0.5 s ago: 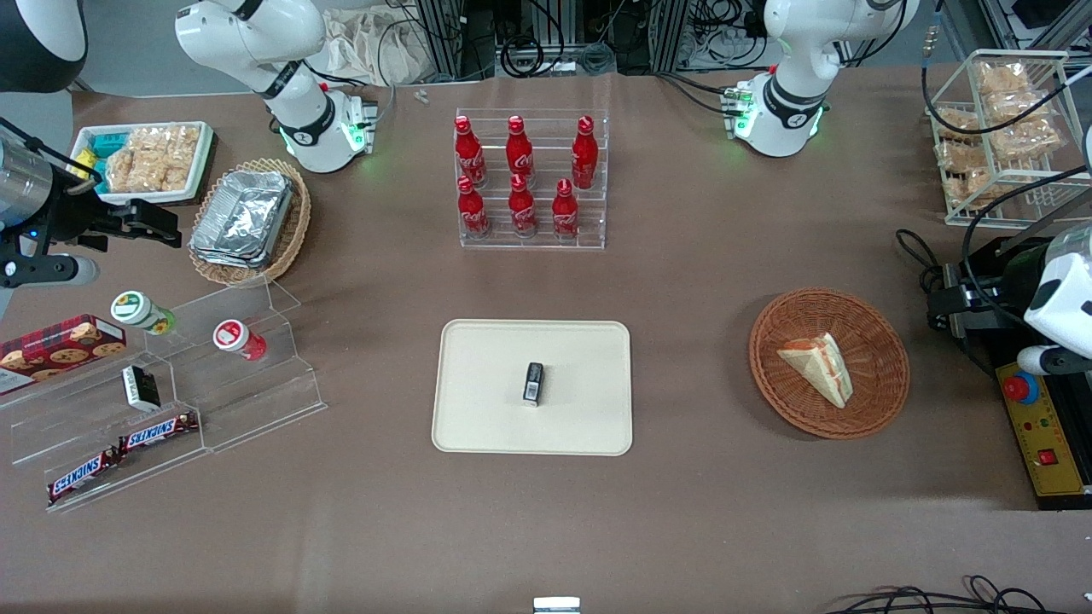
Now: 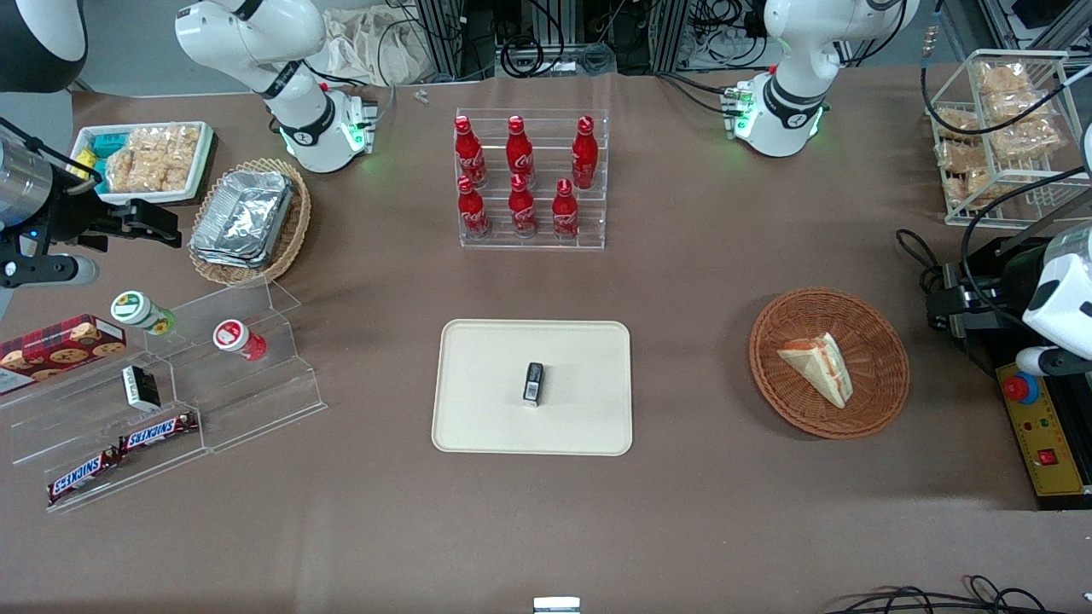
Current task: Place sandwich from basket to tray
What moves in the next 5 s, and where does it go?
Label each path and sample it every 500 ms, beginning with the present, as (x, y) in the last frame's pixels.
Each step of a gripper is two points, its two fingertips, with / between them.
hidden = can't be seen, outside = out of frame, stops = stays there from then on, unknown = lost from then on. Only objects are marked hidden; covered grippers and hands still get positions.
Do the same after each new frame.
triangular sandwich: (821, 367) (821, 367) (821, 367) (821, 367) (821, 367) (821, 367) (821, 367) (827, 367) (836, 350) (763, 358) (689, 365)
gripper: (931, 313)/(999, 303) (901, 330)/(963, 319) (849, 334)/(902, 318) (823, 348)/(866, 326) (817, 362)/(853, 336) (811, 371)/(845, 344) (811, 370)/(837, 349) (823, 368)/(834, 357) (837, 343)/(846, 336) (779, 328)/(788, 324) (684, 324)/(696, 321)

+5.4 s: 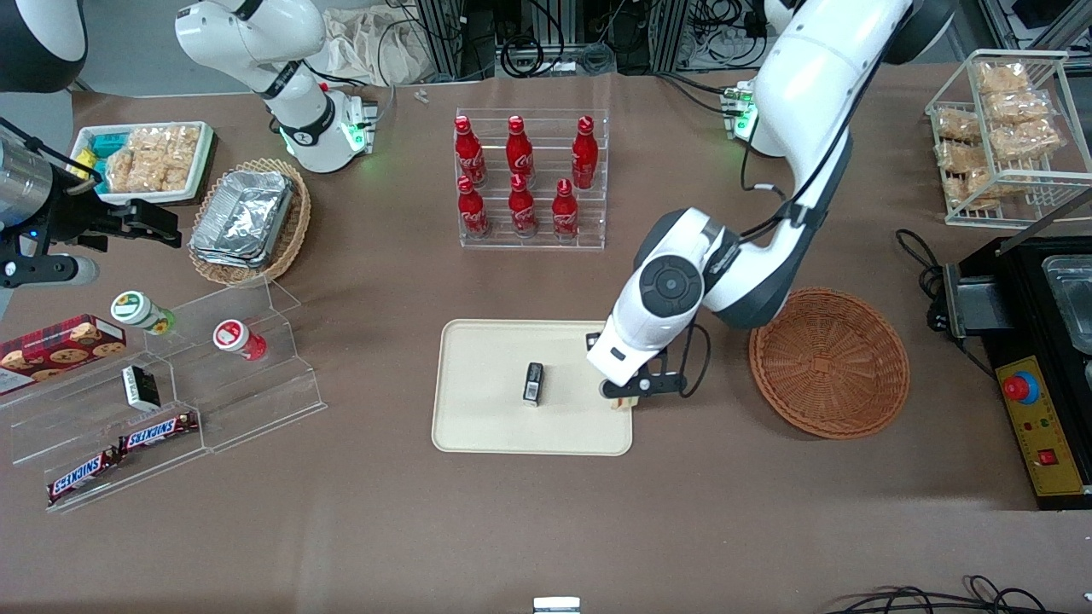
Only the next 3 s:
gripper: (614, 358)/(626, 357) (605, 366)/(616, 366) (595, 367)/(625, 368) (623, 360)/(669, 357) (684, 351)/(733, 343) (729, 341)/(783, 334) (822, 324)/(883, 319)

